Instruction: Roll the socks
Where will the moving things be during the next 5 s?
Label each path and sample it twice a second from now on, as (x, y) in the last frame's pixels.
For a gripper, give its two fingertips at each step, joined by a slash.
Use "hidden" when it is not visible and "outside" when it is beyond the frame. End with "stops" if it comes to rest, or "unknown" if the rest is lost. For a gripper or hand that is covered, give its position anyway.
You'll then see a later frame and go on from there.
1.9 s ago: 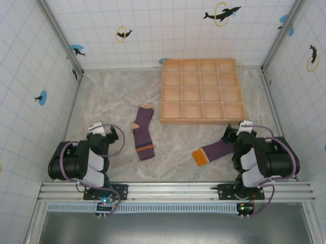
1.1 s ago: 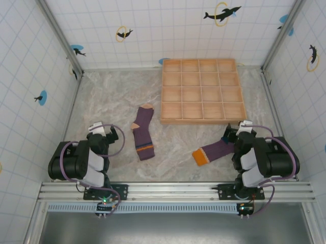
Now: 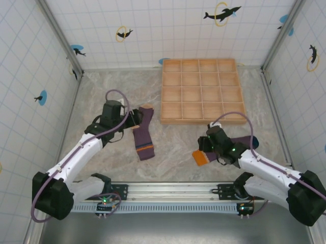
purple sock with orange cuff and teal toe: (227, 147) (227, 147) (224, 148) (220, 148) stops
robot's left gripper: (129, 118)/(142, 114) (155, 127)/(168, 125) (157, 128)/(169, 125) (156, 130)/(169, 127) (160, 138)/(171, 134) (162, 138)/(172, 134) (163, 138)/(173, 133) (163, 138)/(173, 133) stops
robot's right gripper: (199, 139)/(212, 139) (194, 156)/(204, 152) (195, 161)/(202, 157) (189, 158)/(193, 155) (180, 154)/(190, 148) (186, 164)/(194, 156) (190, 163)/(196, 156) (190, 160)/(194, 155) (188, 161)/(193, 156) (190, 159)/(194, 154) (190, 157)/(190, 157)

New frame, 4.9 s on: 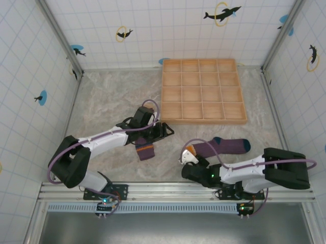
purple sock with orange cuff and teal toe: (219, 147) (221, 147) (224, 146) (228, 145) (229, 145) (229, 145) (230, 145) (230, 145) (227, 145) (211, 142) (195, 139)
robot's left gripper: (164, 137)/(173, 133) (168, 139)/(177, 136) (174, 140)/(182, 137) (179, 145)/(187, 143) (188, 149)/(193, 149) (195, 149)/(200, 149) (197, 149)/(201, 148) (200, 149)/(205, 148) (200, 147)/(201, 147) (177, 146)/(178, 146) (167, 147)/(168, 147)
robot's right gripper: (190, 158)/(190, 157) (193, 158)/(193, 157) (198, 156)/(199, 156) (203, 156)/(203, 157) (204, 155)/(204, 156) (204, 155)/(204, 155) (205, 155)/(205, 155) (205, 155)/(206, 155) (205, 155)/(205, 155) (186, 151)/(189, 152) (175, 153)/(186, 149)

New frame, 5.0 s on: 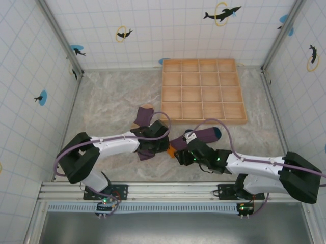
robot's left gripper: (167, 147)/(168, 147) (173, 150)/(173, 150) (171, 152)/(172, 151) (171, 152)/(172, 151) (170, 151)/(171, 151) (169, 151)/(170, 150) (172, 152)/(172, 151) (172, 152)/(173, 152) (172, 152)/(173, 151) (165, 146)/(175, 143) (165, 148)/(174, 146)
robot's right gripper: (175, 153)/(186, 149) (175, 161)/(183, 151) (173, 164)/(178, 155) (175, 162)/(179, 154) (176, 160)/(180, 152) (175, 158)/(179, 151) (171, 160)/(177, 151) (174, 160)/(178, 153) (176, 158)/(177, 156) (176, 157)/(176, 156) (179, 156)/(179, 155)

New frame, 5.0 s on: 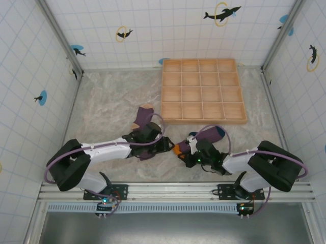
robot's left gripper: (165, 148)/(174, 146) (169, 148)/(176, 146) (172, 150)/(178, 148) (178, 148)/(182, 147) (182, 146)/(183, 146) (179, 146)/(179, 146) (174, 147)/(175, 147) (173, 148)/(174, 148) (174, 148)/(174, 148) (174, 148)/(174, 148) (169, 147)/(179, 145)
robot's right gripper: (179, 156)/(179, 155) (182, 154)/(183, 154) (185, 153)/(185, 153) (185, 153)/(185, 153) (185, 152)/(185, 152) (181, 148)/(187, 150) (179, 154)/(189, 148) (174, 162)/(180, 153) (175, 159)/(180, 151) (177, 157)/(180, 152) (180, 153)/(181, 152)

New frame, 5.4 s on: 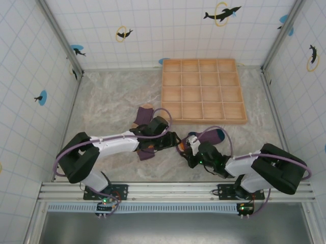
robot's left gripper: (170, 145)/(180, 142) (170, 144)/(180, 141) (174, 144)/(182, 142) (176, 146)/(183, 144) (179, 145)/(184, 143) (181, 143)/(182, 142) (177, 145)/(178, 144) (175, 147)/(177, 146) stops
robot's right gripper: (181, 153)/(182, 152) (185, 152)/(186, 151) (187, 150)/(188, 151) (187, 149)/(188, 150) (188, 149)/(188, 150) (186, 147)/(189, 151) (179, 148)/(187, 147) (176, 158)/(183, 150) (177, 157)/(183, 149) (179, 155)/(182, 150) (179, 154)/(181, 151)

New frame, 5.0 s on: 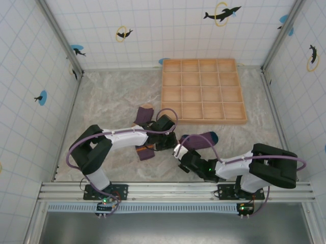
robot's left gripper: (175, 146)/(176, 146) (171, 146)/(179, 144) (169, 143)/(180, 139) (174, 142)/(183, 139) (175, 146)/(183, 143) (180, 144)/(186, 142) (181, 144)/(182, 143) (178, 146)/(179, 145) (175, 147)/(177, 146) stops
robot's right gripper: (179, 154)/(181, 151) (180, 152)/(181, 151) (184, 151)/(184, 151) (186, 150)/(187, 151) (187, 150)/(188, 151) (187, 150)/(188, 150) (186, 148)/(190, 151) (184, 148)/(193, 147) (177, 157)/(186, 149) (176, 157)/(183, 148) (177, 154)/(180, 150)

